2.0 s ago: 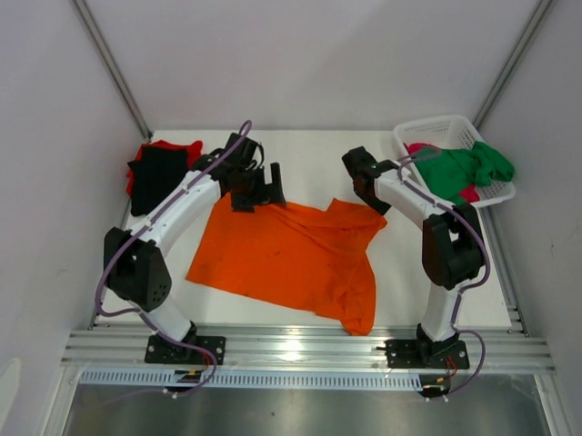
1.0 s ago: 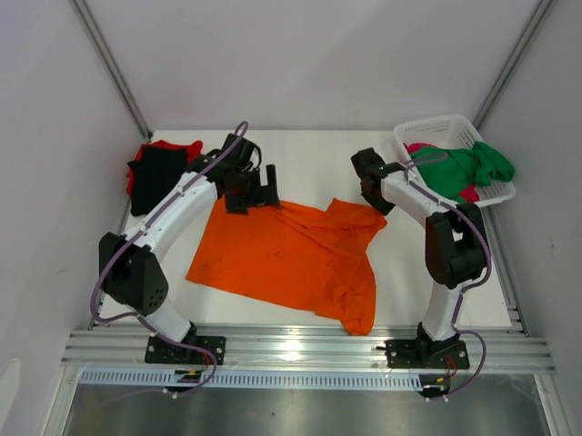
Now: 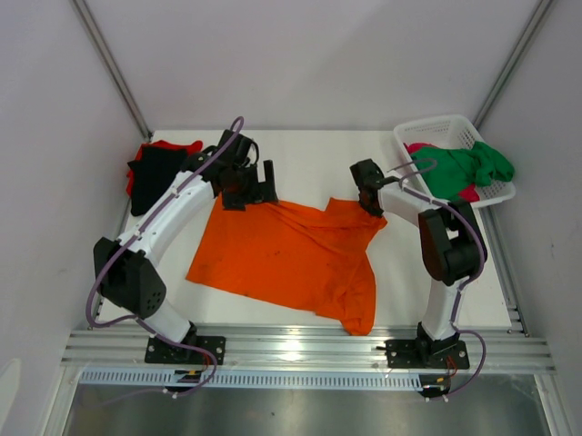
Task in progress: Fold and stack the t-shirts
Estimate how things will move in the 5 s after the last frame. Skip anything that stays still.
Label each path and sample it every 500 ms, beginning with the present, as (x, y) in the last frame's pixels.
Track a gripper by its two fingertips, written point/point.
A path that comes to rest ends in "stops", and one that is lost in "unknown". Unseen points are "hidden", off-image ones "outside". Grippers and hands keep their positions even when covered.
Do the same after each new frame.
orange t-shirt: (296, 257) (296, 253) (297, 249) (298, 245) (299, 239) (299, 232) stops
robot's left gripper: (247, 208)/(277, 203) (247, 208)/(277, 203) (246, 208)/(277, 203) (245, 209)/(275, 204) (244, 209)/(275, 204) (242, 213)/(273, 207) (238, 211)/(269, 205) (232, 140)/(261, 127) (231, 179)/(254, 161) (240, 180)/(261, 161) (246, 185)/(270, 169)
robot's right gripper: (376, 208)/(376, 208) (372, 182)/(372, 182) (372, 176)/(372, 176) (375, 163)/(375, 163) (381, 159)/(381, 159) (386, 152)/(386, 152) (386, 155)/(386, 155) (385, 166)/(385, 166) (388, 167)/(388, 167) (381, 168)/(390, 172) (367, 172)/(380, 176)

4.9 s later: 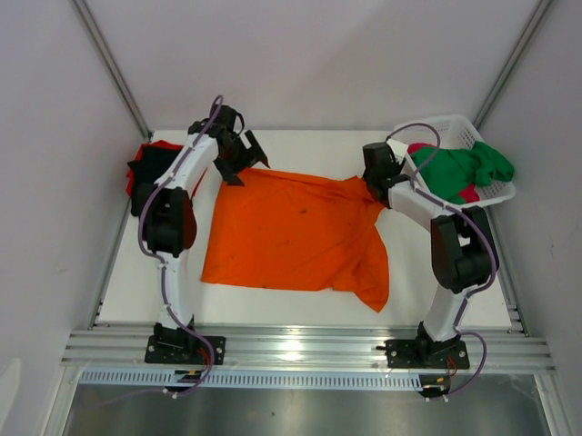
robot's left gripper: (245, 184)/(268, 167) (246, 185)/(270, 169) (245, 180)/(270, 165) (242, 179)/(267, 165) (231, 179)/(256, 164) (223, 172)/(248, 156) (217, 168)/(242, 151) (216, 168)/(241, 152) (217, 172)/(242, 156) (215, 170)/(240, 154) (210, 166)/(235, 150)
robot's right gripper: (374, 172)/(387, 177) (362, 173)/(376, 180) (370, 229)/(382, 235) (370, 248)/(381, 255) (371, 253)/(382, 260) (380, 258)/(389, 266) (393, 263)/(401, 273) (391, 245)/(401, 254) (382, 240)/(393, 249) (379, 251)/(389, 260) (381, 251)/(390, 260)

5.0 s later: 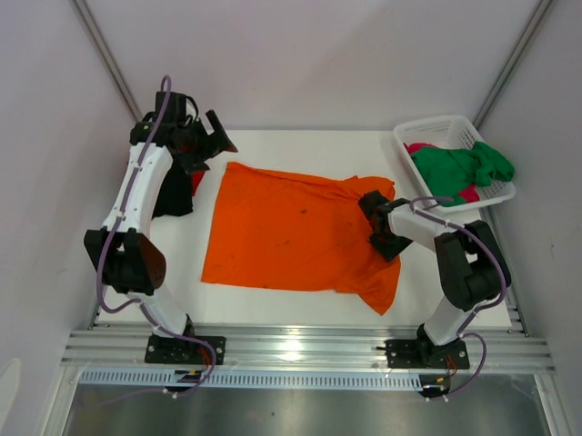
orange t-shirt: (301, 234) (302, 235) (305, 238) (308, 240) stops
robot's left gripper: (210, 166)/(235, 150) (209, 166)/(234, 149) (207, 166)/(232, 149) (209, 165)/(234, 148) (216, 178)/(240, 161) (222, 187)/(246, 171) (220, 187)/(244, 171) (220, 187)/(244, 172) (214, 178)/(239, 163) (212, 179)/(236, 163) (214, 186)/(238, 170)
robot's right gripper: (381, 251)/(389, 260) (389, 263)/(396, 273) (401, 277)/(408, 288) (399, 260)/(409, 270) (389, 216)/(402, 224) (387, 161)/(399, 168) (390, 169)/(400, 176) (398, 187)/(406, 194) (399, 197)/(405, 201) (399, 202)/(399, 202) (391, 194)/(391, 194)

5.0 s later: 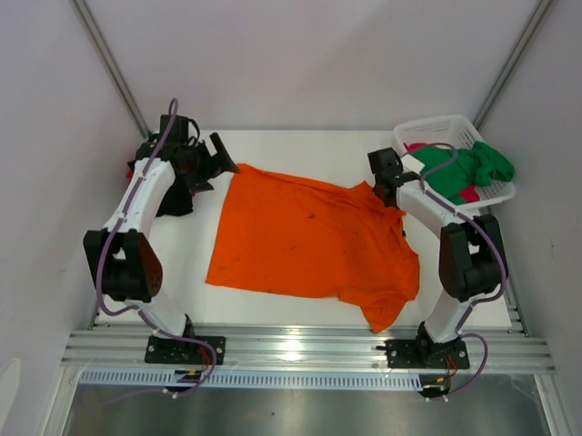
robot's right gripper: (390, 194)/(390, 194) (382, 199)/(382, 199) (362, 220)/(362, 220) (355, 221)/(375, 226) (356, 202)/(373, 213) (381, 203)/(390, 220) (380, 213)/(386, 231) (376, 214)/(381, 227) (378, 222)/(383, 236) (379, 230)/(381, 235) (376, 223)/(382, 236)

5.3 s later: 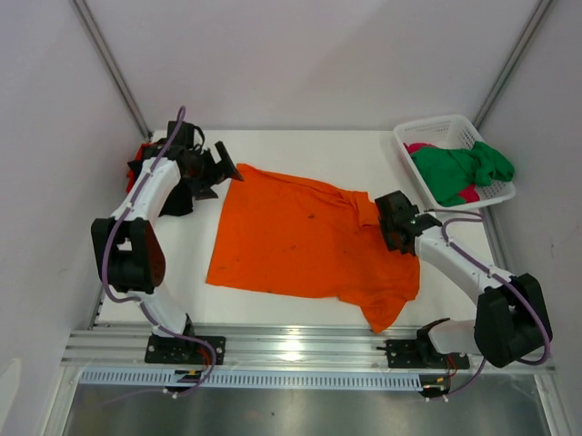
robot's right gripper: (386, 222)/(391, 237) (384, 218)/(386, 232) (383, 212)/(385, 225) (380, 217)/(382, 230) (374, 213)/(376, 224) (375, 211)/(377, 221) (377, 212)/(380, 222) (380, 211)/(383, 221) (380, 214)/(381, 218) (377, 216)/(377, 217) (380, 209)/(380, 209)

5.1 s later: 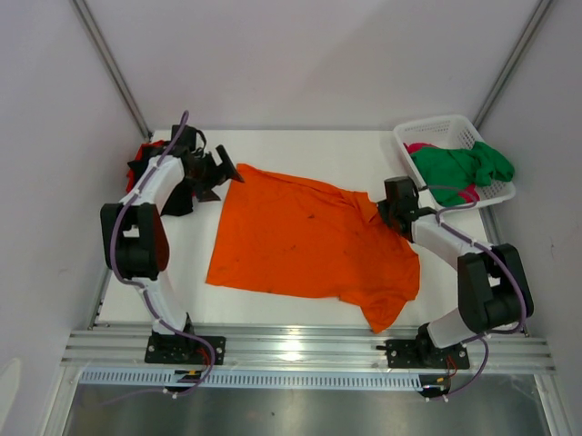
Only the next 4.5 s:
robot's left gripper: (221, 198)/(243, 181) (223, 194)/(244, 178) (235, 169)/(255, 152) (232, 147)/(253, 132) (233, 174)/(252, 155) (232, 184)/(245, 161) (238, 173)/(247, 147) (245, 172)/(253, 147) (247, 187)/(266, 167) (230, 241)/(255, 227)
robot's right gripper: (382, 207)/(382, 207) (384, 196)/(384, 196) (382, 193)/(382, 193) (384, 192)/(384, 192) (386, 191)/(386, 191) (389, 190)/(389, 190) stops

